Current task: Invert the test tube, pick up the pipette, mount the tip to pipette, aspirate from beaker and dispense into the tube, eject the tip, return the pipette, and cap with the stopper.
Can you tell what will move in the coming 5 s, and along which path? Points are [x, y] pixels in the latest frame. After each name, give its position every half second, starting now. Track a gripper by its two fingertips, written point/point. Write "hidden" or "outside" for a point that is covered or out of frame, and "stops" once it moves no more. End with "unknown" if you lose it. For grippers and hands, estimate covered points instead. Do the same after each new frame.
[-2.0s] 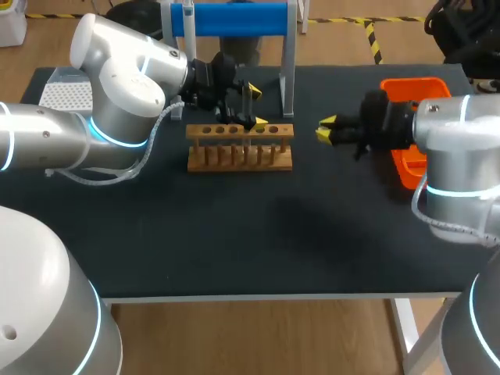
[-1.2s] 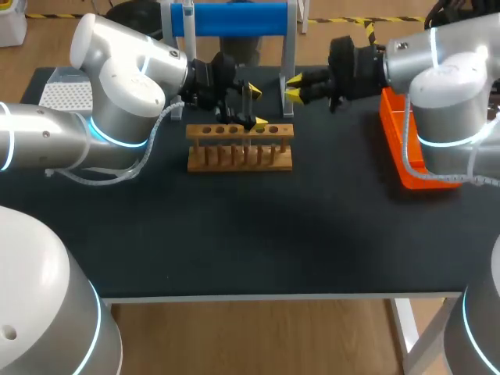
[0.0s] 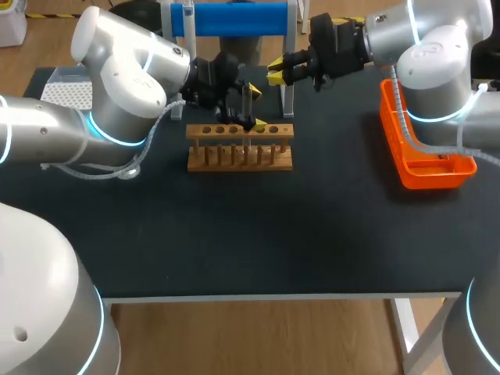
small beige stopper: [271, 73] [268, 70] [260, 71] [254, 72] [251, 73] [249, 74] stops
robot's right gripper: [266, 79]/[266, 73] [263, 76]/[263, 70] [255, 77]/[255, 71] [248, 78]/[248, 72] [245, 79]/[245, 73] [244, 81]/[244, 75] stops

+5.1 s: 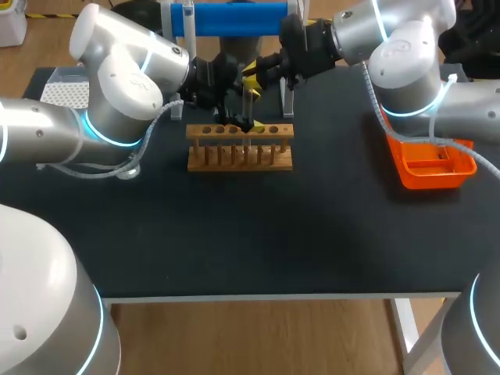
robot's right gripper: [241, 83]/[241, 78] [241, 85]/[241, 80] [240, 82]/[241, 76] [241, 84]/[241, 79] [241, 87]/[241, 82] [241, 89]/[241, 84] [243, 92]/[244, 79] [258, 90]/[259, 63] [261, 77]/[260, 68] [248, 73]/[248, 73] [244, 77]/[244, 77]

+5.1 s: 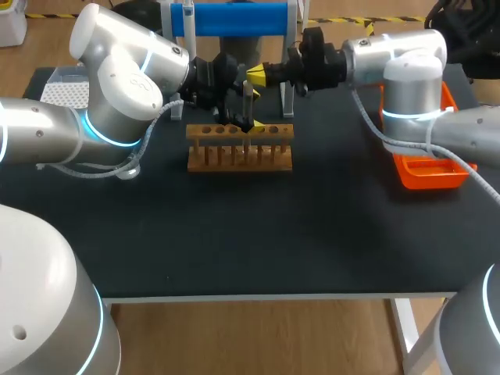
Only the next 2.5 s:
robot's right gripper: [244, 77]/[244, 77] [241, 80]/[241, 80] [240, 82]/[240, 82] [240, 78]/[240, 78] [255, 74]/[254, 66] [277, 90]/[278, 64]

